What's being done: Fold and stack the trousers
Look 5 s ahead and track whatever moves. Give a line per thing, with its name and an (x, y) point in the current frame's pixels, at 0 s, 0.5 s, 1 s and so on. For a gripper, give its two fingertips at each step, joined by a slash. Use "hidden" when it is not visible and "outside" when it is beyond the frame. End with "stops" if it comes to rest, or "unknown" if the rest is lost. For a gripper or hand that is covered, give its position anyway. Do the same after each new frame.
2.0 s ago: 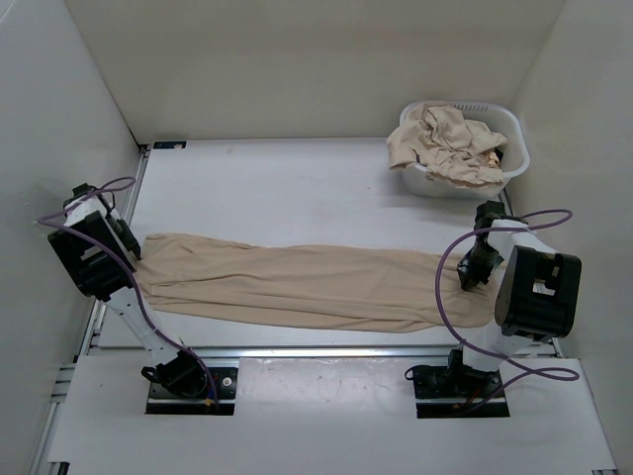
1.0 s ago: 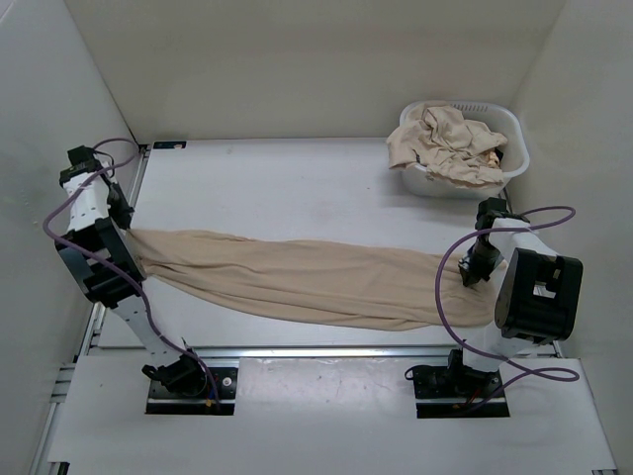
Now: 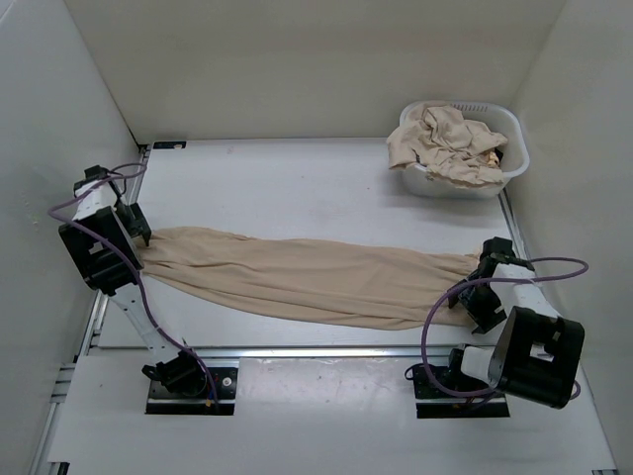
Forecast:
beige trousers: (319, 280) (315, 274) (312, 270) (315, 271) (316, 271) (314, 272) (306, 271) (288, 273) (274, 273) stops
robot's left gripper: (122, 255)/(147, 245) (122, 267)/(148, 256) (120, 273)/(148, 262) (120, 274)/(148, 263) (122, 277)/(150, 266) (121, 277)/(151, 265) (125, 268)/(156, 255) (147, 285)/(177, 272) (147, 283)/(177, 271) (125, 242)/(157, 231) (267, 220)/(285, 225)
robot's right gripper: (454, 307)/(475, 330) (467, 281)/(467, 281) (471, 272)/(471, 272) (465, 277)/(479, 294) (469, 274)/(486, 299) (478, 280)/(478, 280) (444, 241)/(445, 241) (320, 270)/(321, 270) (286, 284)/(304, 287) (256, 298)/(294, 289) (383, 292)/(415, 305)

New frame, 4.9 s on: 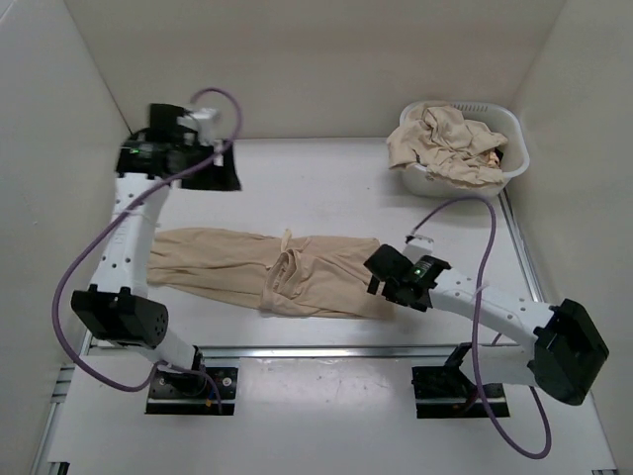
beige trousers: (272, 273) (272, 273) (272, 273) (272, 274) (272, 274) (272, 273) (270, 269) (270, 269) (270, 270) (319, 274) (358, 271)
robot's left gripper: (211, 185)/(239, 186) (285, 260)/(306, 268) (291, 264)/(292, 264) (282, 257)/(282, 258) (273, 265)/(273, 265) (273, 260)/(273, 260) (269, 253)/(273, 254) (263, 252)/(273, 256) (255, 253)/(278, 260) (210, 243)/(239, 241) (190, 261)/(219, 253)
robot's right gripper: (378, 287)/(411, 298) (380, 298)/(406, 312) (390, 311)/(390, 311) (388, 296)/(412, 308) (371, 256)/(396, 262) (378, 253)/(378, 253) (376, 246)/(384, 250) (374, 276)/(392, 285) (370, 278)/(370, 278) (445, 268)/(445, 268) (346, 225)/(346, 225)

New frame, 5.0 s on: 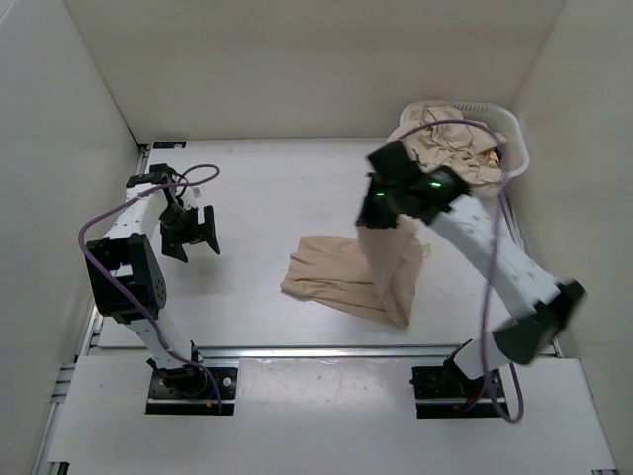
beige trousers: (361, 270) (327, 278) (327, 277) (327, 277) (327, 277) (329, 278) (328, 279) (326, 280) stops
robot's left gripper: (190, 260)/(219, 252) (192, 265)/(220, 256) (198, 239)/(226, 232) (272, 255)/(294, 265) (286, 260)/(293, 264) (276, 276)/(276, 276) (241, 312)/(261, 325) (288, 258)/(309, 270) (295, 262)/(295, 262) (288, 241)/(308, 250) (287, 249)/(288, 249)
robot's right gripper: (359, 222)/(359, 222) (266, 261)/(274, 263) (263, 283)/(283, 280) (376, 257)/(394, 268) (375, 261)/(391, 271) (383, 267)/(383, 267) (378, 257)/(382, 260) (378, 259)/(390, 265) (374, 276)/(392, 285) (370, 298)/(387, 308) (374, 301)/(375, 301)

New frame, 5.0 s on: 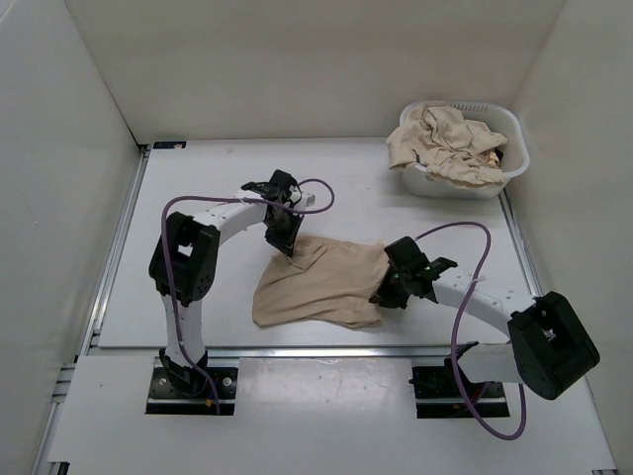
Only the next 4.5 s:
robot's left gripper: (290, 254)/(291, 254) (266, 232)/(269, 232) (240, 220)/(260, 223) (246, 237)/(270, 244) (261, 236)/(279, 239) (263, 238)/(263, 238) (250, 234)/(271, 236) (179, 211)/(213, 210) (123, 282)/(159, 267) (124, 294)/(161, 278)
robot's right gripper: (374, 301)/(374, 301) (373, 297)/(375, 297) (379, 286)/(400, 294) (377, 268)/(395, 277) (369, 298)/(384, 309) (380, 312)/(380, 312) (374, 298)/(398, 310) (406, 246)/(440, 263) (427, 267)/(463, 286) (428, 269)/(463, 289)

